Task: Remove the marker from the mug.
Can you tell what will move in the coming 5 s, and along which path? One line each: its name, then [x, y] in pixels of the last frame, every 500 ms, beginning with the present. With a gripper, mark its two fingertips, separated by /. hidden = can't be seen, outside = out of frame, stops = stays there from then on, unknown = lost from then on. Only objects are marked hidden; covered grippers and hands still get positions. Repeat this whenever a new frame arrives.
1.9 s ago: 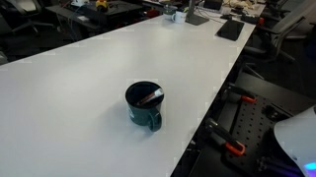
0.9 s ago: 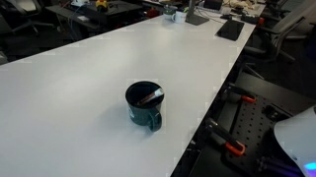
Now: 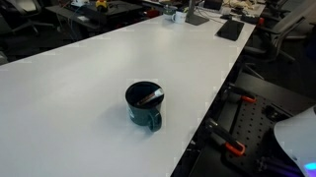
gripper: outside [161, 34]/[155, 32] [149, 47]/[142, 52] [138, 53]/[131, 63] [147, 55]/[143, 67] [151, 65]/[148, 80] [153, 70]/[151, 86] [154, 72]/[153, 88] [157, 78]/[157, 94] [157, 83]/[158, 96] [157, 84]/[158, 94]

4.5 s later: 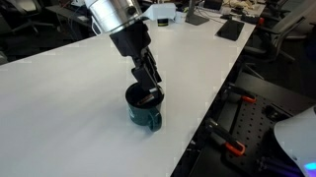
gripper: [157, 83]/[158, 96] [157, 84]/[158, 94] [159, 84]/[159, 94] [163, 82]/[162, 93] [160, 80]/[159, 91] [155, 78]/[155, 90] [151, 80]/[152, 91] [149, 83]/[151, 94] [151, 85]/[153, 95] [155, 90]/[156, 98] [156, 93]/[157, 96]

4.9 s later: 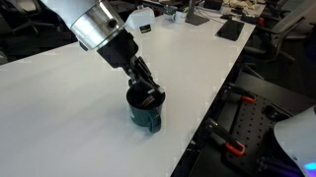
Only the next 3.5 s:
white marker with orange cap: [150, 100] [153, 92] [156, 76] [159, 57] [163, 38] [164, 56] [162, 67] [162, 81]
gripper: [156, 92]/[157, 96] [160, 88]/[160, 91] [170, 49]/[170, 50] [170, 6]/[168, 5] [172, 21]/[169, 22] [172, 54]/[169, 56] [170, 66]/[167, 68] [173, 64]/[163, 72]

